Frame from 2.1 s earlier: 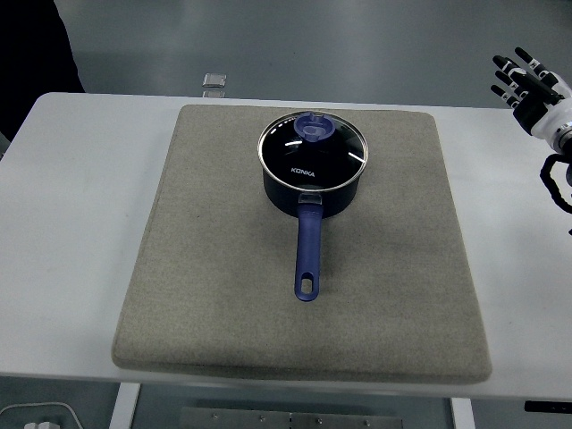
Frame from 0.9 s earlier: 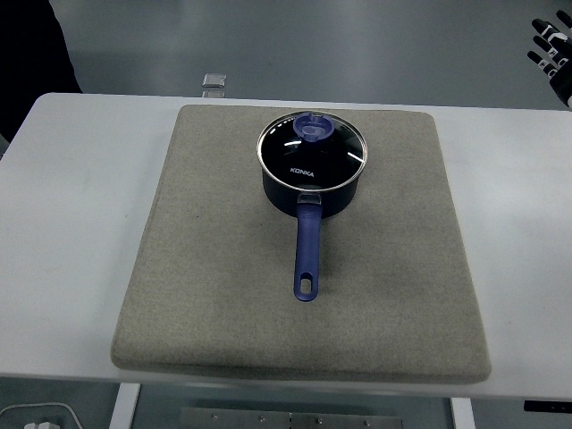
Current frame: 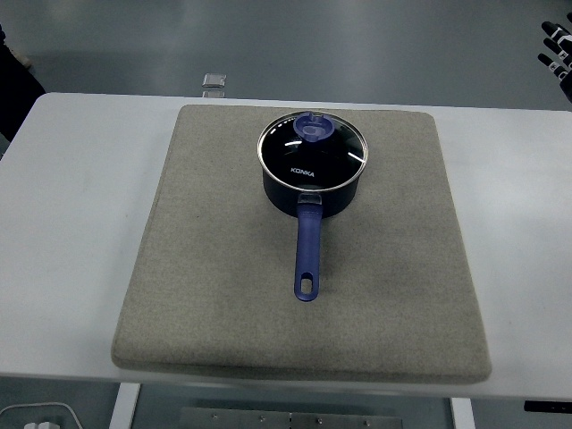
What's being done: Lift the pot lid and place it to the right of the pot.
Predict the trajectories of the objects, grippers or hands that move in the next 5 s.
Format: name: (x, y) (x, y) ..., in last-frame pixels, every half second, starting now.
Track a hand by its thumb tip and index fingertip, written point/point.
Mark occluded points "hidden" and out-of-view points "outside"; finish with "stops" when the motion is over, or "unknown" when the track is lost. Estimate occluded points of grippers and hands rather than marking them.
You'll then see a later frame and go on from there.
black and white robot hand: (543, 24)/(568, 14) (536, 32)/(562, 20) (536, 31)/(562, 16) (521, 57)/(547, 40) (512, 65)/(538, 43) (502, 80)/(525, 51) (500, 89)/(523, 59) (494, 98)/(514, 63) (502, 70)/(517, 29) (507, 44)/(517, 0) outside

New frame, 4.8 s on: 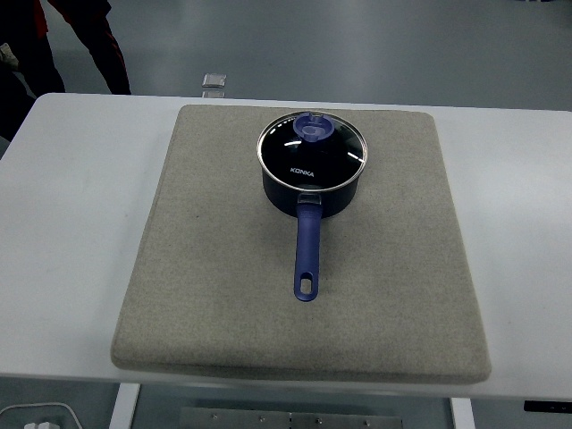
black and white robot hand: outside outside outside (439, 63)/(397, 3) (421, 67)/(375, 8) (412, 90)/(361, 37) (419, 125)/(369, 79) (418, 130)/(371, 84) (413, 138)/(364, 93) (382, 124)/(324, 78) (367, 113)/(308, 67)

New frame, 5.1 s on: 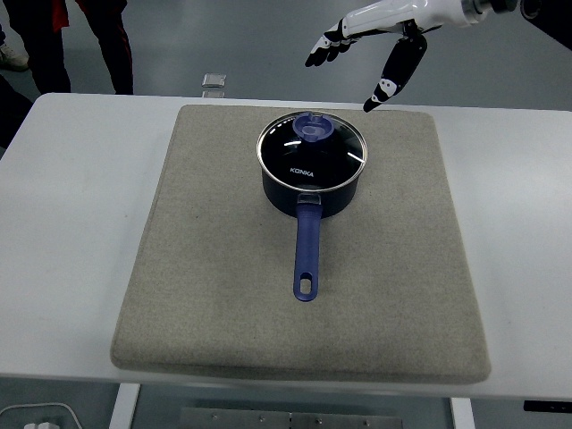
black and white robot hand: (365, 111)/(306, 65) (338, 133)/(280, 89) (334, 138)/(276, 95) (332, 147)/(272, 107) (329, 148)/(270, 108) (333, 151)/(274, 111) (335, 148)/(277, 107) (333, 154)/(276, 115) (338, 149)/(281, 111) stops

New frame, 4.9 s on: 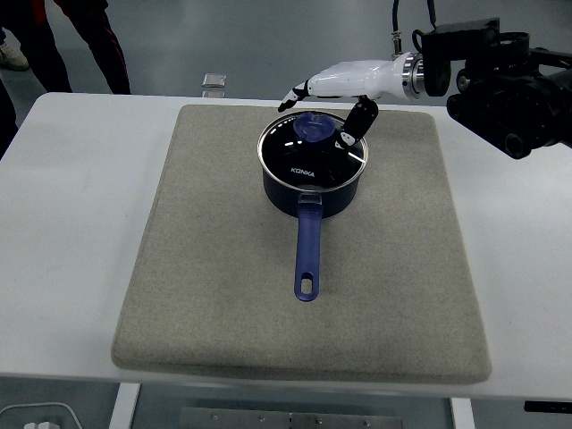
glass lid with blue knob: (313, 151) (318, 154) (324, 157) (328, 153) (336, 136) (363, 108) (405, 93) (448, 112) (469, 134) (466, 152) (448, 155)
dark saucepan with blue handle: (312, 181) (315, 183) (319, 185) stops
black and white robot hand: (335, 149)/(279, 111) (333, 152)/(291, 122) (334, 154)/(300, 131) (336, 151)/(303, 129) (343, 135)/(311, 114) (363, 107)/(341, 92) (401, 92)/(381, 79) (442, 110)/(423, 98) (463, 132)/(444, 120) (461, 149)/(442, 138) (445, 151)/(427, 139)

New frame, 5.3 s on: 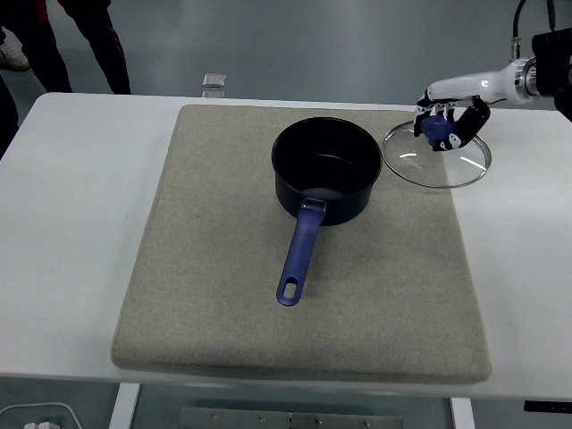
glass lid with blue knob: (436, 154) (431, 168) (429, 180) (426, 185) (422, 191) stops
black and white robot hand: (433, 148)/(416, 136) (428, 163)/(411, 150) (426, 175)/(410, 162) (426, 183)/(405, 160) (426, 193)/(392, 149) (434, 182)/(397, 134) (450, 136)/(413, 81) outside outside (479, 33)/(519, 6) (470, 43)/(506, 30)

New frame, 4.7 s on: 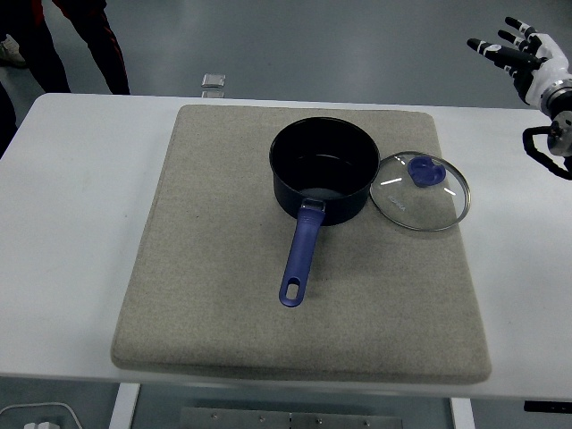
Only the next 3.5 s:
black and white robot hand: (468, 42)/(507, 20) (471, 43)/(505, 34) (466, 48)/(498, 42) (445, 57)/(472, 48) (450, 57)/(478, 48) stops

